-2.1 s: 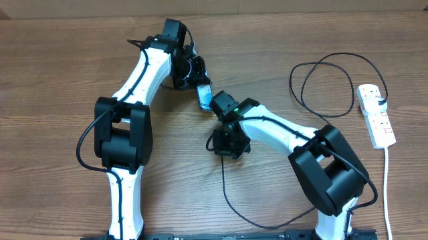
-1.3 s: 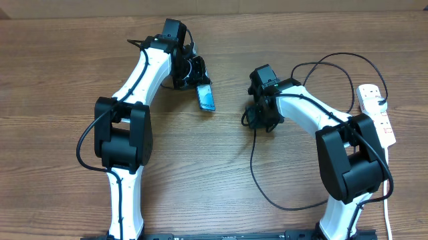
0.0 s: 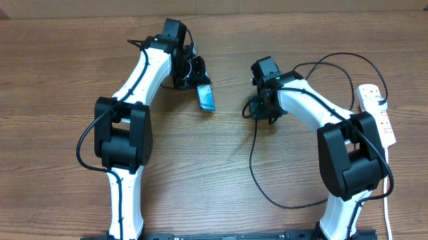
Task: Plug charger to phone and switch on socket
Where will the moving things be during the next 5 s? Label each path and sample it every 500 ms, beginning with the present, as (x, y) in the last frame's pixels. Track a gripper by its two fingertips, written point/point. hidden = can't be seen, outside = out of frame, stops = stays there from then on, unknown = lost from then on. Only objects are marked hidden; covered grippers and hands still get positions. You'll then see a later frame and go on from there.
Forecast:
Galaxy S24+ phone: (203, 85) (203, 85) (203, 85) (203, 85) (203, 85) (204, 84) (212, 75) (214, 68) (220, 66) (235, 62) (235, 63)
black charger cable plug: hidden hidden hidden hidden hidden hidden hidden (245, 110) (240, 106) (237, 103) (236, 97)
robot's left gripper: (207, 83)/(207, 83) (207, 83)/(207, 83) (207, 83)/(207, 83) (207, 83)/(207, 83) (207, 83)/(207, 82) (207, 84)/(207, 84) (221, 66)/(221, 66) (224, 62)/(224, 62) (229, 61)/(229, 61) (248, 57)/(248, 57) (248, 58)/(248, 58)
robot's right gripper: (256, 114)/(265, 112) (254, 115)/(262, 115) (257, 115)/(258, 115) (256, 116)/(256, 116) (256, 116)/(256, 116) (257, 118)/(257, 118) (258, 113)/(258, 113) (244, 114)/(244, 114) (240, 111)/(240, 111) (239, 108)/(239, 108) (238, 102)/(238, 102)

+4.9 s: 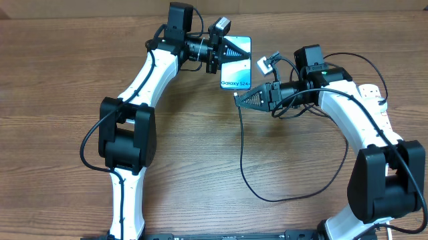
Galaxy S24+ phone: (235, 63) (235, 62) (235, 61) (234, 60) (234, 59) (235, 58) (235, 58) (235, 58) (234, 57) (232, 56) (231, 54)
black charger cable plug: (236, 97) (235, 95) (235, 95) (235, 94) (235, 93) (235, 93) (235, 93) (234, 92) (233, 90) (233, 88) (233, 86)
robot's left gripper: (248, 57)/(248, 57) (248, 57)/(248, 57) (246, 55)/(246, 55) (246, 55)/(246, 54) (246, 54)/(246, 54) (247, 53)/(247, 53) (247, 53)/(247, 53) (247, 53)/(247, 53) (246, 52)/(246, 52) (244, 50)/(244, 50) (243, 49)/(243, 49)
robot's right gripper: (238, 103)/(238, 103) (238, 101)/(238, 101) (237, 98)/(237, 98) (237, 99)/(237, 99) (237, 98)/(237, 98) (237, 99)/(237, 99) (237, 98)/(237, 98) (236, 97)/(236, 97) (236, 96)/(236, 96) (235, 92)/(235, 92) (234, 89)/(234, 89)

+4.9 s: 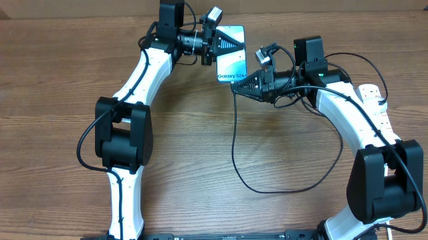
Galaxy S24+ phone: (231, 54) (231, 55) (231, 55) (231, 56) (236, 60) (245, 69) (217, 57) (198, 65) (193, 80) (188, 83) (179, 82)
black charger cable plug: (233, 86) (233, 86) (233, 87) (233, 87) (230, 91) (221, 103) (221, 103) (221, 103) (221, 103) (221, 103) hidden
robot's left gripper: (243, 49)/(243, 49) (242, 49)/(242, 49) (243, 50)/(243, 50) (243, 51)/(243, 51) (243, 52)/(243, 52) (261, 65)/(261, 65) (223, 46)/(223, 46) (208, 68)/(208, 68) (199, 78)/(199, 78) (193, 80)/(193, 80) (188, 79)/(188, 79)
robot's right gripper: (234, 89)/(234, 89) (234, 88)/(234, 88) (234, 90)/(234, 90) (234, 90)/(234, 90) (234, 85)/(235, 90) (238, 79)/(241, 87) (240, 89)/(248, 97) (219, 112)/(244, 111) (223, 107)/(243, 106) (226, 99)/(242, 99) (214, 96)/(228, 95)

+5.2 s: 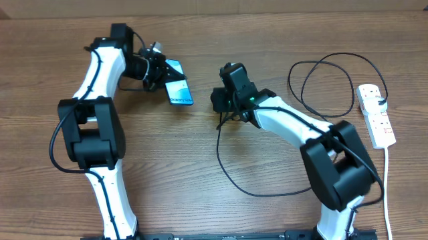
Galaxy S24+ phone: (176, 82) (174, 82) (174, 82) (174, 83) (177, 77) (179, 69) stops
robot's left gripper: (181, 79)/(181, 79) (179, 79)/(179, 79) (179, 79)/(179, 79) (179, 80)/(179, 79) (184, 72)/(184, 72) (187, 63)/(187, 63) stops
robot's right gripper: (215, 99)/(227, 98) (219, 106)/(228, 106) (220, 106)/(227, 106) (220, 109)/(223, 108) (223, 113)/(223, 113) (257, 124)/(257, 124) (266, 130)/(270, 129) (264, 127)/(274, 126) (263, 131)/(269, 131) (264, 128)/(268, 128) (267, 128)/(267, 128)

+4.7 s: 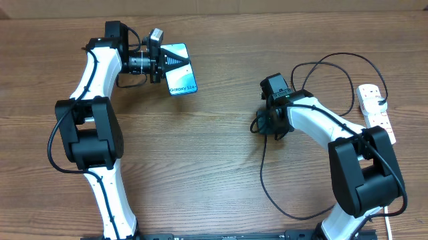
Galaxy S24+ phone: (179, 69) (179, 69) (179, 68) (179, 66) (192, 65) (206, 61) (217, 63) stops
black charger cable plug: hidden hidden hidden hidden (233, 128) (225, 114) (222, 102) (221, 97) stops
robot's left gripper: (187, 63)/(187, 63) (187, 63)/(187, 63) (187, 64)/(187, 64) (189, 59)/(189, 59) (202, 58)/(202, 58) (217, 55)/(217, 54) (227, 57)/(227, 57) (228, 58)/(228, 58) stops
robot's right gripper: (266, 128)/(267, 128) (267, 128)/(267, 128) (267, 129)/(267, 129) (261, 137)/(261, 137) (233, 131)/(233, 131) (226, 118)/(226, 118) (224, 107)/(224, 107) (223, 102)/(223, 102) stops

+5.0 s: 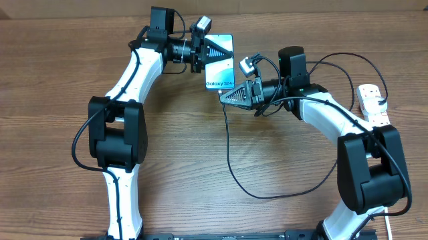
Galaxy S24+ phone: (219, 62) (219, 62) (219, 62) (219, 62) (219, 62) (218, 61) (216, 61) (214, 60) (213, 60) (211, 60) (202, 59)
black charger cable plug: (221, 95) (221, 94) (220, 93) (220, 93) (222, 93) (223, 92) (219, 91) (214, 90) (217, 89) (224, 93) (245, 105)
robot's left gripper: (230, 56)/(230, 56) (230, 56)/(230, 56) (230, 56)/(230, 56) (230, 56)/(230, 56) (230, 56)/(230, 56) (230, 57)/(230, 56) (226, 56)/(226, 56) (225, 55)/(225, 55) (223, 54)/(223, 54) (222, 54)/(222, 54) (204, 49)/(204, 49)
robot's right gripper: (223, 100)/(223, 100) (222, 99)/(222, 99) (222, 99)/(222, 99) (223, 99)/(223, 99) (227, 96)/(227, 96) (227, 96)/(227, 96) (221, 94)/(221, 94) (215, 94)/(215, 94) (223, 89)/(223, 89) (223, 89)/(223, 89) (234, 104)/(234, 104)

